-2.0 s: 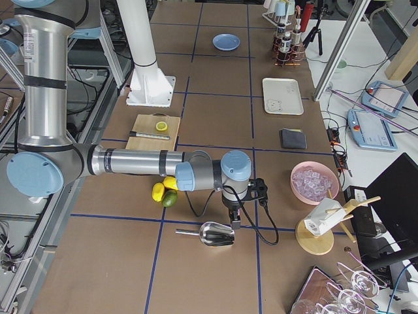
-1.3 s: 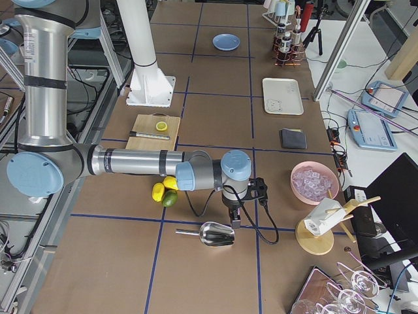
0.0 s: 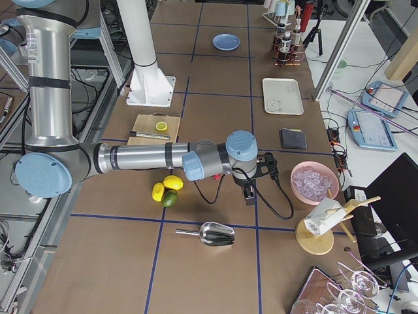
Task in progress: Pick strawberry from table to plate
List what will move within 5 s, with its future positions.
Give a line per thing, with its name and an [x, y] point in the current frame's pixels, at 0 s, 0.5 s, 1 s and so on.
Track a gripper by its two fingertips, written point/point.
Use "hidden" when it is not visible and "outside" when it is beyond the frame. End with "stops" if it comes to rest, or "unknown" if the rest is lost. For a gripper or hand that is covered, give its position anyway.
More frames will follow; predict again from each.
blue plate: [226, 42] [226, 42] [226, 42] [226, 42] [226, 43] [228, 46] [230, 52] [231, 75] [226, 84] [221, 92] [221, 92]
robot's left gripper: [249, 1]/[240, 6] [240, 19]/[232, 22] [231, 31]/[228, 33] [226, 37]/[224, 39] [224, 40]/[223, 42] [225, 41]/[225, 41] [231, 51]/[231, 51] [228, 74]/[228, 74] [222, 85]/[222, 86] [222, 83]/[222, 85] [242, 45]/[237, 51]
robot's right gripper: [243, 179]/[249, 201] [242, 180]/[248, 202] [242, 181]/[247, 203] [242, 181]/[247, 203] [242, 181]/[247, 203] [242, 181]/[247, 203] [242, 181]/[247, 203] [242, 181]/[247, 203] [242, 181]/[247, 203] [243, 179]/[248, 201] [247, 169]/[254, 190]

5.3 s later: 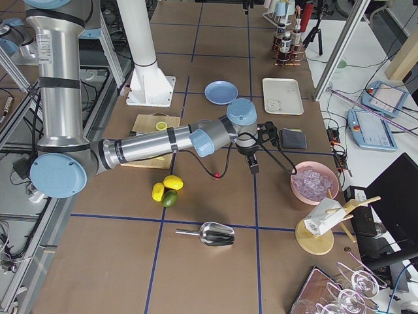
robot's left gripper: [249, 17]/[244, 23] [237, 4]/[235, 8] [228, 3]/[226, 8] stops
robot's right gripper: [247, 154]/[254, 173] [244, 140]/[251, 158] [235, 141]/[239, 157] [224, 159]/[228, 175] [216, 169]/[220, 184] [216, 172]/[218, 179] [225, 148]/[227, 153] [232, 106]/[232, 110] [225, 92]/[225, 96] [221, 94]/[221, 98] [224, 86]/[224, 95]

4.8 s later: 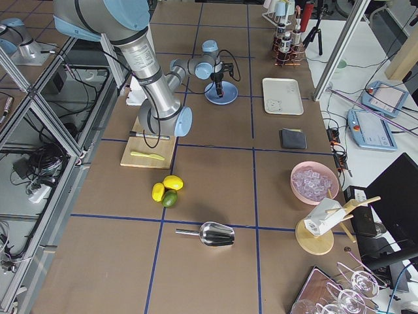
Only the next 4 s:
robot's right gripper: [221, 91]/[221, 98] [233, 85]/[234, 96] [256, 112]/[261, 125] [253, 161]/[263, 178] [244, 197]/[249, 218] [239, 202]/[244, 225] [237, 203]/[242, 226] stops

